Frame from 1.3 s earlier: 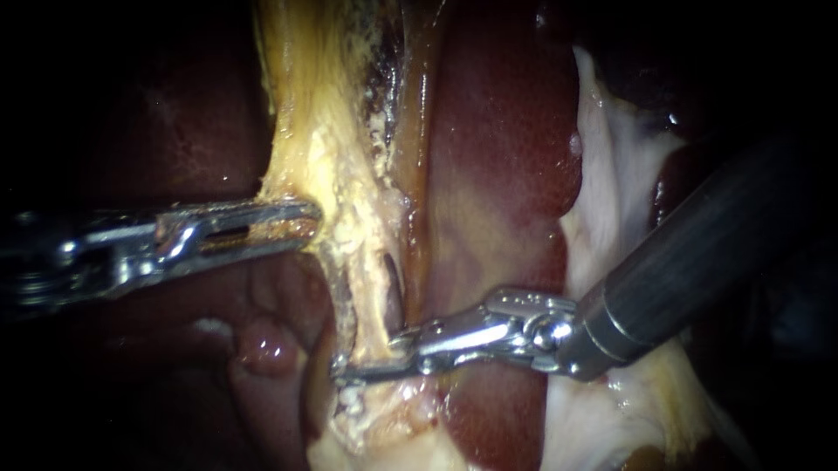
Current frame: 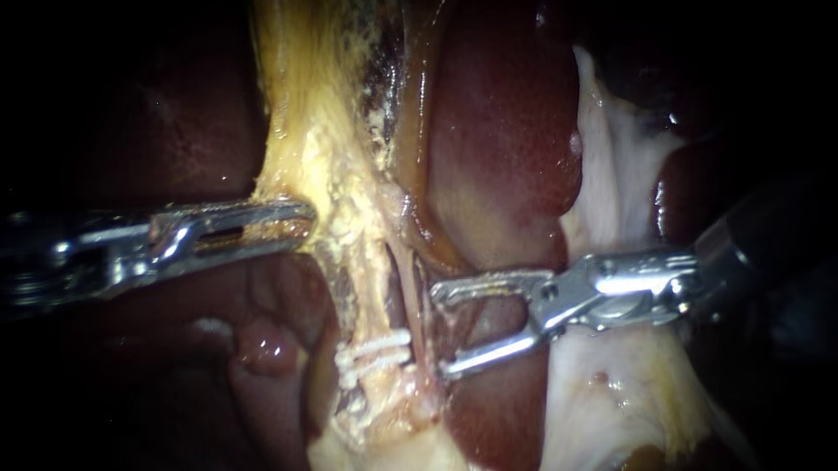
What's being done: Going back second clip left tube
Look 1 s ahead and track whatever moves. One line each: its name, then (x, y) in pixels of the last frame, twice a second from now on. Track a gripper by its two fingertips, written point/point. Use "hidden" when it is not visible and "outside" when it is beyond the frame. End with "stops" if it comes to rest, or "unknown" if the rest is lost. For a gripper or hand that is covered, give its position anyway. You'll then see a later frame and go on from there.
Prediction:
yellow gallbladder with duct: (338, 154) (342, 154) (378, 152)
left gripper: (314, 211)/(309, 238) (321, 209)/(316, 237) (373, 203)/(368, 229)
right gripper: (433, 292)/(441, 372) (473, 234)/(481, 323) (477, 230)/(487, 321)

